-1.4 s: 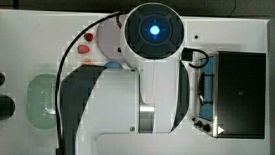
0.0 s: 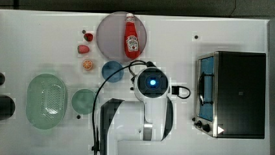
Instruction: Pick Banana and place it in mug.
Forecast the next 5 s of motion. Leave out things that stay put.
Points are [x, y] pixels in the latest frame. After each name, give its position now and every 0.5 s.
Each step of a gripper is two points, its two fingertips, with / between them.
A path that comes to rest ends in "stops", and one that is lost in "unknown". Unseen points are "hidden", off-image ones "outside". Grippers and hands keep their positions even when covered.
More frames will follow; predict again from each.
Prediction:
gripper: [154, 101]/[139, 85] [152, 103]/[139, 89] [151, 99]/[139, 87] [149, 98]/[139, 89] [149, 93]/[143, 87] [150, 100]/[144, 94] [157, 94]/[148, 84] [132, 96]/[123, 87] [84, 111]/[76, 102] [65, 110]/[58, 101] [84, 106]/[76, 96]

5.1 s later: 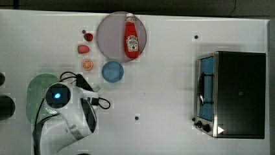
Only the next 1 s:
gripper: [87, 106]/[79, 95] [94, 107]/[85, 90] [96, 105]/[85, 83]

